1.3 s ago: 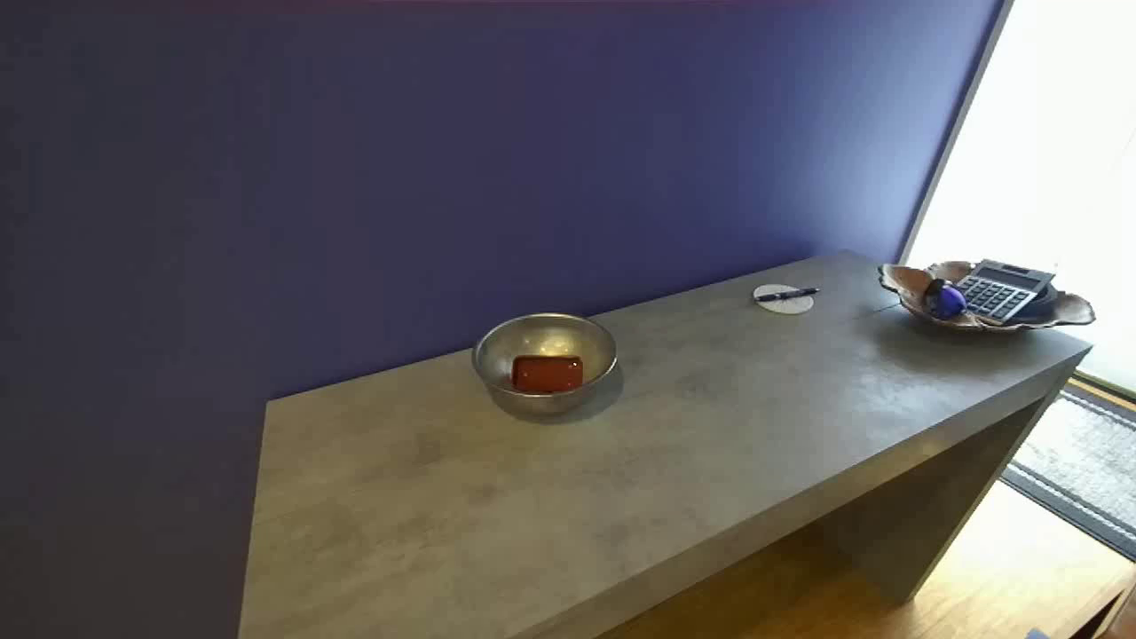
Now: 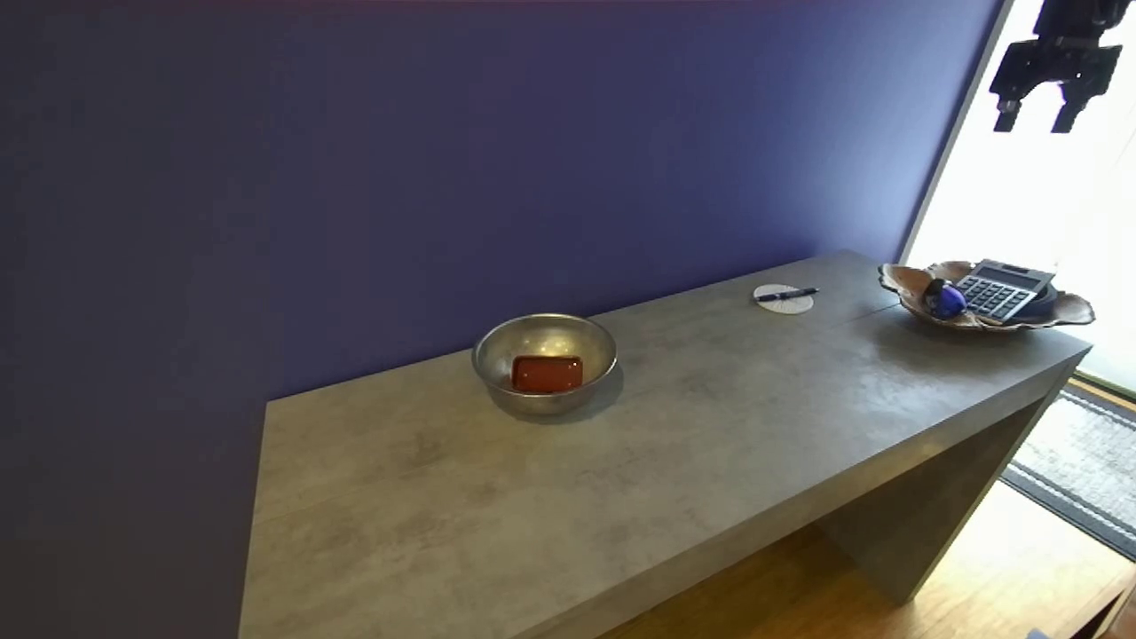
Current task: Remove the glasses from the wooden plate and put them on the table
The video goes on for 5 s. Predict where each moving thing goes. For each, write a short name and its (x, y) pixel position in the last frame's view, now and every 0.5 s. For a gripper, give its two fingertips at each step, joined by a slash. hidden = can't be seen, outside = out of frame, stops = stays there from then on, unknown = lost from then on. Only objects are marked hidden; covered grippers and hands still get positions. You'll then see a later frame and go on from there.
blue-lensed sunglasses: (946, 300) (946, 300) (946, 300) (946, 300) (947, 300) (949, 300) (952, 300) (932, 295) (898, 287) (855, 285) (783, 306)
gripper: (1059, 134)/(1004, 134) (1040, 152)/(978, 152) (999, 234)/(933, 234) (1014, 262)/(945, 264) (987, 275)/(922, 277) (974, 287)/(937, 288) (970, 294)/(960, 295) (974, 271)/(964, 272) (894, 266)/(886, 268) (879, 271)/(871, 274) (793, 293)/(787, 298)

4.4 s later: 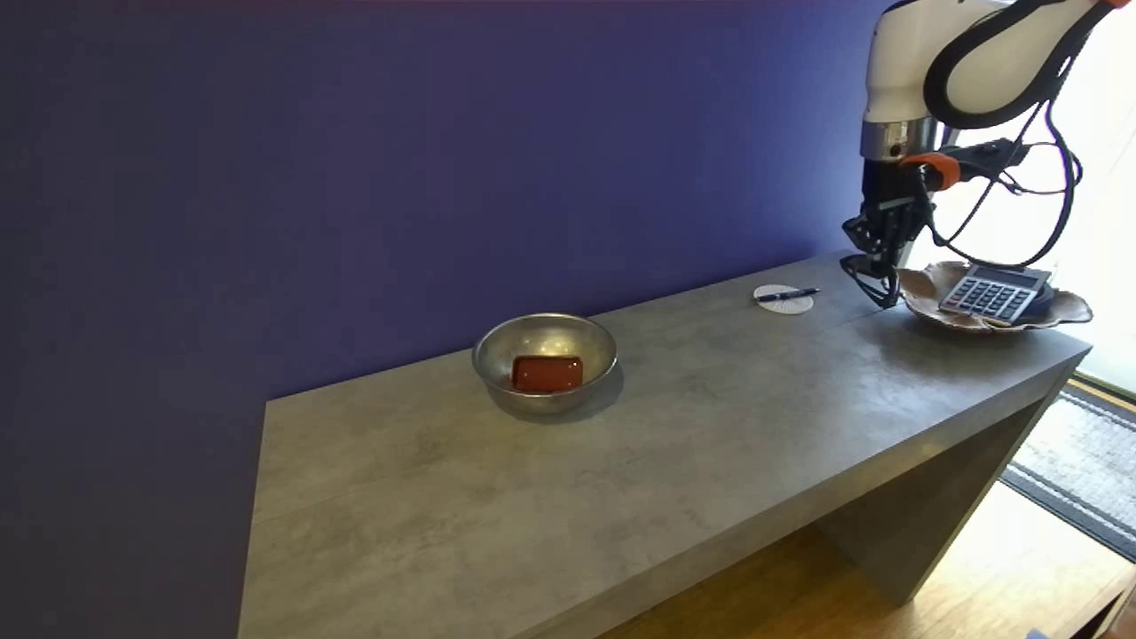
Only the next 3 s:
blue-lensed sunglasses: (870, 280) (798, 302) (742, 311) (710, 304) (677, 297) (649, 298) (632, 307)
gripper: (886, 269)/(878, 272) (810, 291)/(804, 295) (741, 297)/(737, 303) (727, 299)/(725, 306) (676, 280)/(676, 287) (622, 292)/(625, 298) (616, 292)/(623, 303)

